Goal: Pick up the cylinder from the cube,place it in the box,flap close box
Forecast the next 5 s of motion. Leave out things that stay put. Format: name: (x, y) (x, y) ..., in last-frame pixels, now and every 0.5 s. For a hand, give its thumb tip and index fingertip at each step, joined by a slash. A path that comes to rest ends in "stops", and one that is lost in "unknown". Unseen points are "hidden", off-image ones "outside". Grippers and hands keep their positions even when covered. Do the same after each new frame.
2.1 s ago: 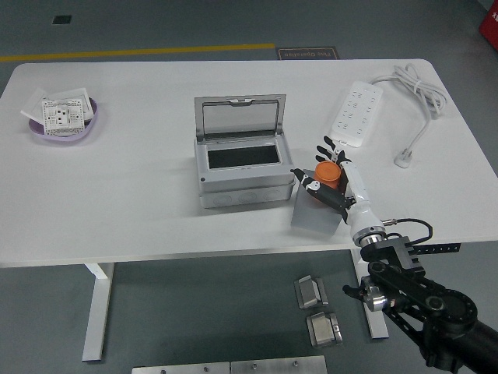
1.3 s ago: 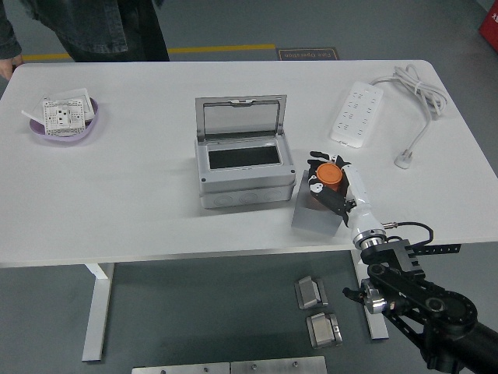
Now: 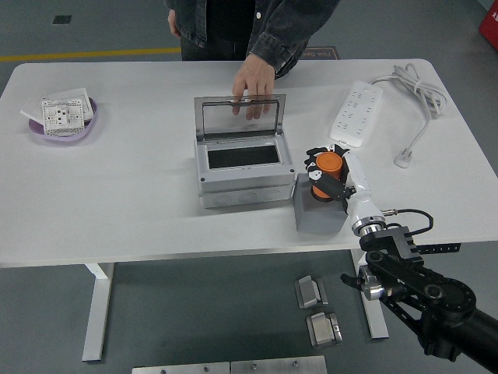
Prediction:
orange cylinder: (327, 175) (316, 150) (263, 128) (251, 122) (249, 135) (248, 142) (242, 153) (226, 166) stops
black and white robot hand: (308, 165)/(307, 153) (293, 145)/(290, 131) (242, 135)/(237, 120) (230, 133)/(223, 119) (229, 149)/(223, 134) (226, 156)/(220, 134) (224, 161)/(219, 123) (224, 149)/(223, 104) (213, 103)/(217, 54) (230, 112)/(235, 73) (232, 129)/(235, 90)
human hand on the left: (178, 34)/(177, 38) (174, 51)/(173, 58) (171, 55)/(167, 62) (171, 51)/(170, 59) (172, 48)/(171, 55) stops
human hand on the right: (234, 97)/(236, 114) (240, 107)/(242, 128) (244, 101)/(244, 122) (245, 100)/(246, 122) (245, 100)/(245, 122) (245, 100)/(244, 122) (245, 100)/(244, 123) stops

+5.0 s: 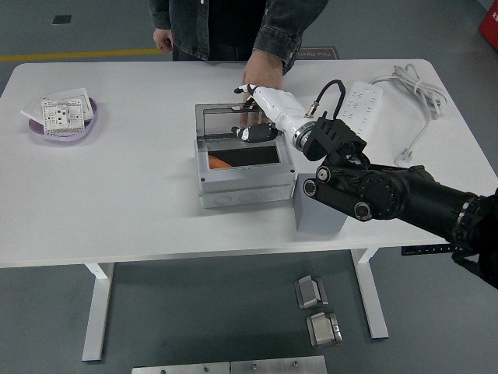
transparent box lid: (240, 121) (240, 129) (244, 150) stops
black and white robot hand: (232, 129)/(235, 90) (229, 143)/(229, 103) (237, 165)/(236, 126) (251, 164)/(254, 125) (312, 140)/(326, 108) (384, 137)/(378, 97) (433, 87)/(399, 83) (436, 79)/(395, 74) (429, 87)/(402, 78) (444, 84)/(409, 76) (442, 87)/(405, 79)
human hand on the left: (171, 44)/(169, 52) (172, 44)/(170, 51) (173, 27)/(172, 34) outside outside outside outside outside outside outside outside
human hand on the right: (245, 100)/(244, 126) (245, 100)/(242, 122) (243, 103)/(242, 122) (229, 81)/(232, 89) outside outside outside outside outside outside outside

